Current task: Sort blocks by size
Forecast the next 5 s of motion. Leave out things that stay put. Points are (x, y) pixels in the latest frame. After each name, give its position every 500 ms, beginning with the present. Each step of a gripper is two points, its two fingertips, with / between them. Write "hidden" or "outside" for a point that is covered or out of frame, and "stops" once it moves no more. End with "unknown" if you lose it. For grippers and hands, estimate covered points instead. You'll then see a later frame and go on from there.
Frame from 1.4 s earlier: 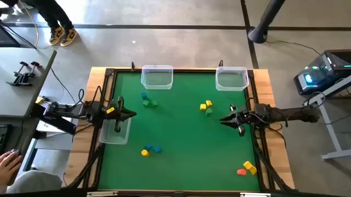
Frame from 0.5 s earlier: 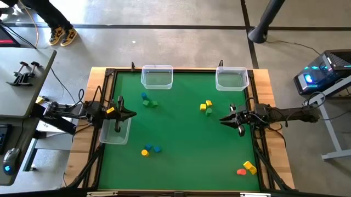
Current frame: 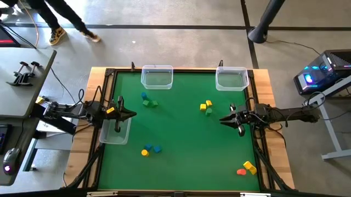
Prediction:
robot's left gripper: (137, 114)/(137, 114) (137, 114)/(137, 114) (135, 111)/(135, 111) (144, 115)/(144, 115) (151, 116)/(151, 116) (162, 125)/(162, 125) (171, 129)/(171, 129) stops
robot's right gripper: (221, 123)/(220, 121) (221, 123)/(220, 121) (221, 123)/(220, 121) (221, 123)/(220, 121) (221, 123)/(220, 121) (221, 123)/(220, 121) (221, 123)/(220, 121) (221, 123)/(220, 121) (221, 123)/(220, 121) (221, 120)/(220, 118) (230, 123)/(228, 121)

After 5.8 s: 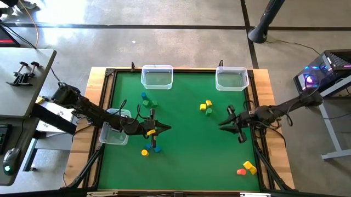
robot's right gripper: (219, 129)/(218, 126) (218, 132)/(217, 129) (226, 142)/(225, 136) (237, 153)/(236, 146) (245, 166)/(244, 159) (246, 167)/(246, 160) (243, 169)/(244, 159) (244, 177)/(244, 166) (243, 177)/(243, 166) (244, 177)/(244, 167) (243, 174)/(243, 168)

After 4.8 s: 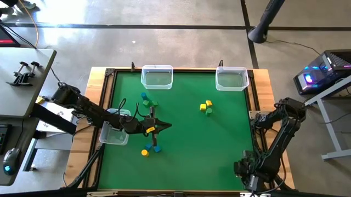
red cylinder block: hidden hidden (220, 113) (220, 103) (221, 90) (221, 78) stops
robot's left gripper: (172, 125)/(172, 125) (172, 125)/(172, 125) (172, 124)/(172, 124) (172, 124)/(172, 124) (172, 123)/(172, 123) (172, 124)/(172, 124) (172, 124)/(172, 124) (172, 124)/(172, 124) (172, 124)/(172, 124) (175, 146)/(175, 146) (168, 150)/(168, 150)
robot's right gripper: (243, 175)/(243, 168) (240, 164)/(240, 159) (223, 124)/(224, 119) (225, 86)/(228, 83) (225, 81)/(228, 79) (223, 78)/(229, 74) (226, 83)/(232, 77) (223, 101)/(228, 94) (209, 139)/(209, 130) stops

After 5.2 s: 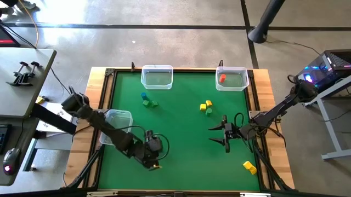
robot's left gripper: (162, 148)/(162, 150) (157, 143)/(161, 151) (155, 144)/(159, 152) (158, 143)/(159, 147) (142, 120)/(145, 123) (114, 130)/(117, 132) (115, 133)/(118, 136) (115, 130)/(120, 136) (122, 121)/(127, 127) (141, 119)/(144, 127) (157, 111)/(160, 118)

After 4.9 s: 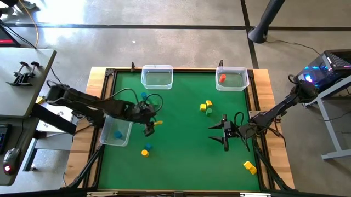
robot's left gripper: (155, 115)/(157, 122) (158, 99)/(161, 106) (154, 96)/(157, 104) (153, 99)/(156, 106) (152, 100)/(155, 107) (152, 101)/(154, 107) (151, 102)/(152, 106) (169, 94)/(170, 97) (189, 84)/(190, 87) (162, 69)/(165, 71) (157, 75)/(159, 77)

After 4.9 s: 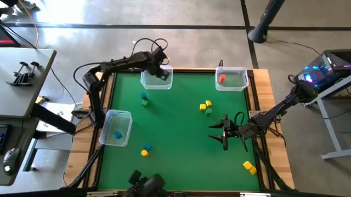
robot's left gripper: (157, 73)/(160, 75) (156, 77)/(160, 79) (157, 76)/(163, 79) (173, 71)/(177, 76) (194, 94)/(197, 101) (190, 110)/(193, 117) stops
robot's right gripper: (208, 136)/(209, 128) (208, 136)/(209, 128) (208, 136)/(209, 128) (208, 136)/(209, 128) (208, 135)/(209, 128) (208, 120)/(210, 111) (213, 95)/(218, 90) (214, 107)/(217, 102) (211, 114)/(212, 106) (209, 116)/(209, 109) (206, 113)/(207, 109)

